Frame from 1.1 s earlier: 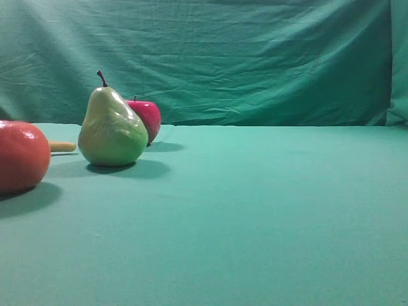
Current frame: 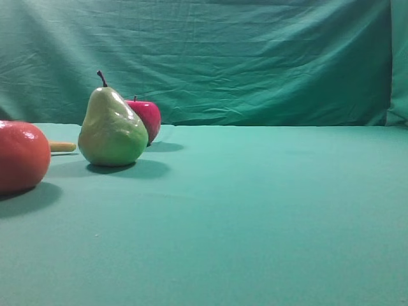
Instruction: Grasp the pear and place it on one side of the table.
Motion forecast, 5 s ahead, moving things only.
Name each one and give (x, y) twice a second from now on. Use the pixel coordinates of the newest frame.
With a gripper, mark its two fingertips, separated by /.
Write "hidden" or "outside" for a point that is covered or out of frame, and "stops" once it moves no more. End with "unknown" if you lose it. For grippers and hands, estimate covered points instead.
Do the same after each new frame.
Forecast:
green pear: (113, 128) (113, 128) (113, 128) (113, 128) (113, 128) (113, 128) (194, 87) (279, 43) (350, 66) (402, 131) (403, 132)
black robot gripper: outside outside outside outside (150, 34)/(198, 37) (71, 97)/(137, 85) (156, 71)/(221, 56) (248, 42)/(312, 24) (321, 73)/(374, 56) (372, 143)/(407, 128) outside

